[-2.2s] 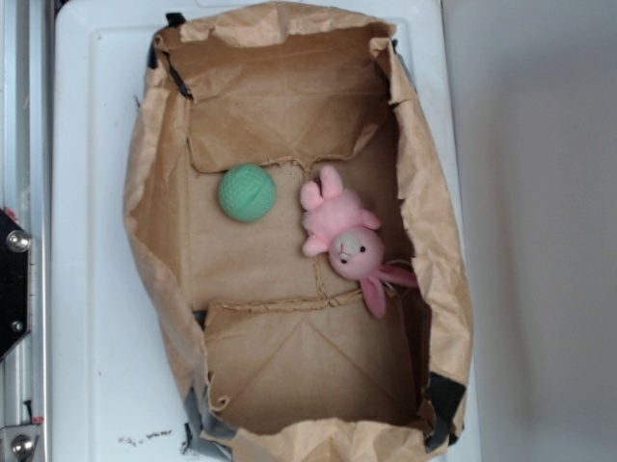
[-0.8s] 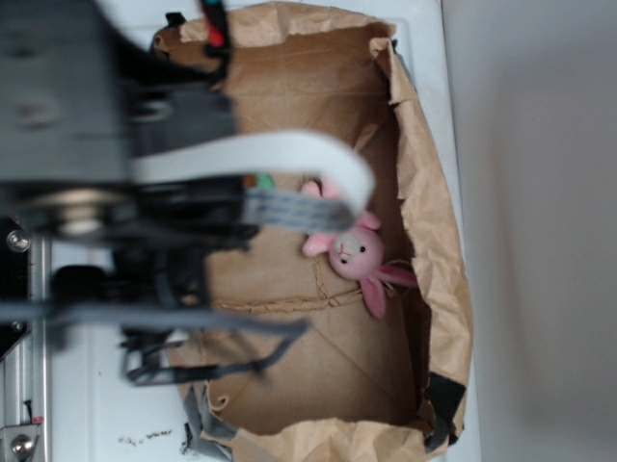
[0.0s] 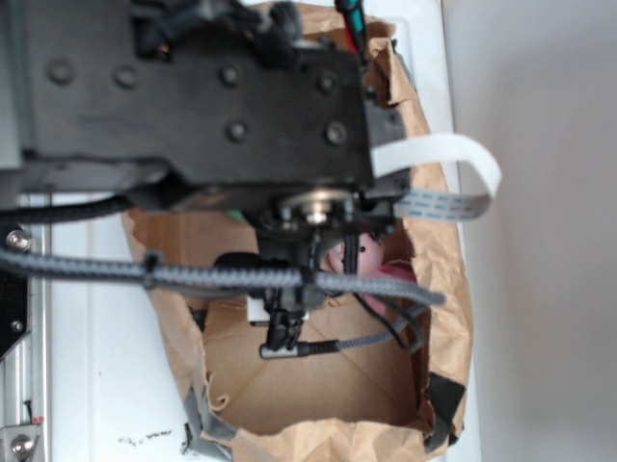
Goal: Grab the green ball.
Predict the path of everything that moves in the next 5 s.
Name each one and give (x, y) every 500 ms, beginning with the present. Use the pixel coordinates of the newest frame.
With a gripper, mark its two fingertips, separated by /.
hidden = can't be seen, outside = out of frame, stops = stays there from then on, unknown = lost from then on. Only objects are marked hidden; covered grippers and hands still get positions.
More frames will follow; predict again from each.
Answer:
green ball: (247, 193) (247, 193) (247, 193) (247, 193) (247, 193) (247, 193) (247, 193) hidden hidden hidden (220, 192)
robot's right gripper: (294, 173)/(295, 277) (293, 159)/(295, 257) (291, 156)/(296, 251) (291, 156)/(296, 251) (298, 161)/(300, 253) (304, 158)/(305, 246) (315, 138)/(318, 224) (274, 119)/(271, 203) (248, 117)/(243, 200) (238, 125)/(232, 209) (244, 136)/(236, 224)

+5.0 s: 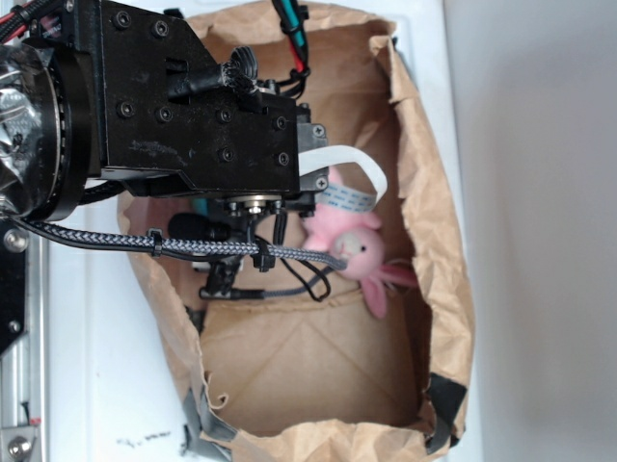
green ball: (220, 192) (220, 192) (220, 192) hidden hidden hidden hidden (206, 193) (213, 194) (218, 195) (221, 196)
robot's right gripper: (244, 136)/(236, 224) (255, 139)/(249, 227) (265, 137)/(259, 220) (257, 130)/(249, 210) (235, 127)/(225, 208) (225, 126)/(213, 208) (225, 125)/(214, 208) (217, 135)/(200, 218) (225, 138)/(207, 221) (234, 148)/(219, 231) (245, 150)/(231, 232)

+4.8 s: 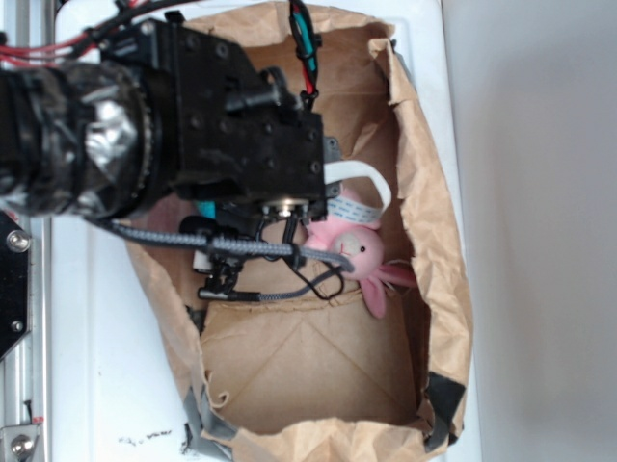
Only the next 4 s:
green ball: (221, 195) (223, 196) (227, 196) (223, 196) (222, 190) (233, 181) (245, 213) (267, 213) (285, 208)
robot's right gripper: (245, 150)/(232, 232) (247, 152)/(234, 233) (252, 156)/(240, 234) (244, 168)/(235, 228) (245, 157)/(236, 217) (259, 141)/(249, 211) (268, 177)/(263, 250) (290, 189)/(285, 263) (309, 186)/(308, 261)

